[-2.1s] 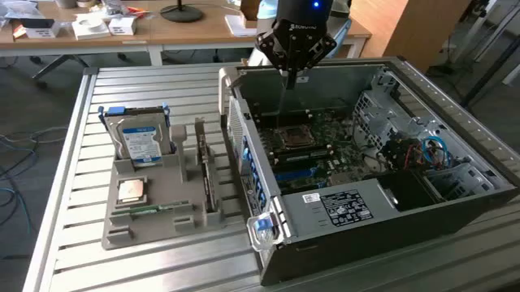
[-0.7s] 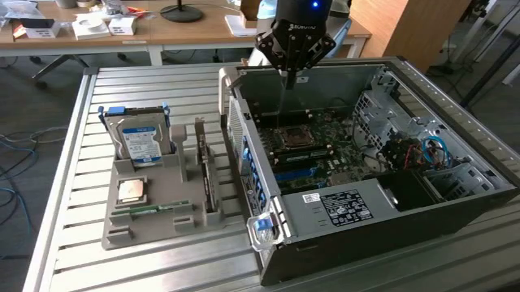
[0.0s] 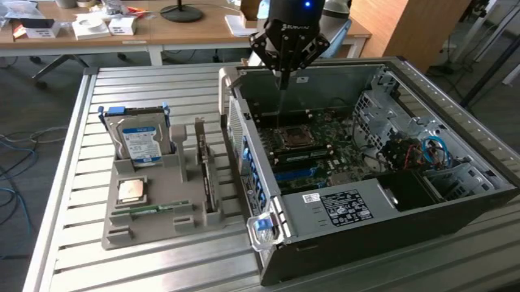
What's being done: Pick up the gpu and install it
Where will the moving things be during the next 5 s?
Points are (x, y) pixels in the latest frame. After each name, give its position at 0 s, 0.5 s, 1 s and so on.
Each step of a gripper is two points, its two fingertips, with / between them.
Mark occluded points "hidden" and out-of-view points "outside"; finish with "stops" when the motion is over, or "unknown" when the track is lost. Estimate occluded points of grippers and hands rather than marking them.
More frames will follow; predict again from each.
gripper: (282, 85)/(281, 85) (276, 86)/(276, 86) (270, 86)/(270, 86) (264, 87)/(264, 87) (259, 87)/(259, 87) (254, 88)/(253, 88) (247, 88)/(247, 89) (242, 89)/(241, 89) (236, 90)/(236, 90) (230, 90)/(230, 90) (224, 91)/(224, 91)

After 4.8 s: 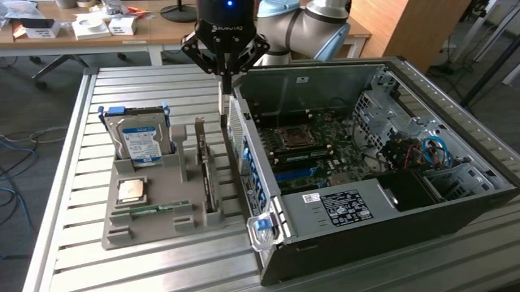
gripper: (227, 91)/(226, 91) (221, 91)/(221, 91) (216, 92)/(216, 92) (211, 92)/(211, 92) (207, 93)/(207, 93) (205, 93)/(204, 93) (205, 93)/(204, 93) (205, 95)/(204, 95) (205, 100)/(204, 100) (204, 105)/(204, 105) (204, 110)/(204, 110)

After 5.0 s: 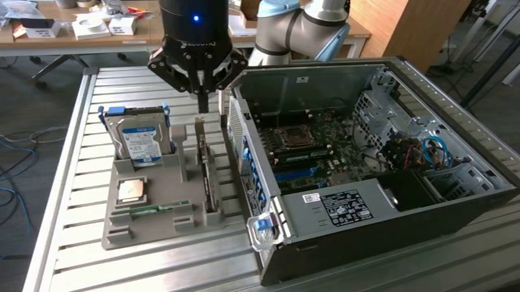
gripper: (204, 110)/(204, 110) (204, 114)/(204, 114) (205, 116)/(204, 116) (205, 116)/(204, 116) (205, 116)/(204, 116) (205, 116)/(204, 116) (212, 115)/(196, 117) (217, 115)/(192, 117) (219, 116)/(190, 118) (219, 120)/(190, 122) (219, 124)/(191, 127)

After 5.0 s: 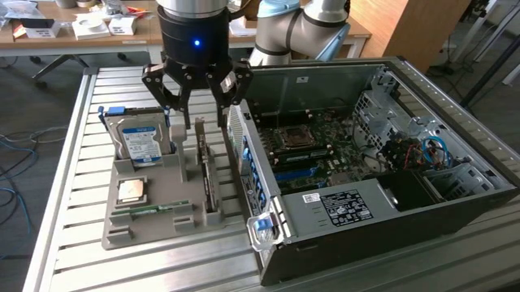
gripper: (219, 124)/(191, 127) (219, 128)/(191, 131) (219, 132)/(192, 135) (219, 136)/(193, 138) (219, 140)/(193, 142) (220, 143)/(194, 146) (220, 146)/(194, 149) (220, 149)/(194, 152) (220, 153)/(195, 155) (220, 156)/(195, 159) (220, 159)/(196, 162)

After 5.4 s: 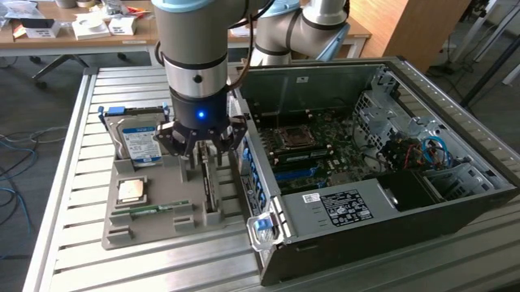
gripper: (220, 162)/(196, 164) (220, 165)/(196, 167) (220, 167)/(197, 170) (220, 170)/(197, 173) (220, 171)/(197, 173) (220, 173)/(197, 175) stops

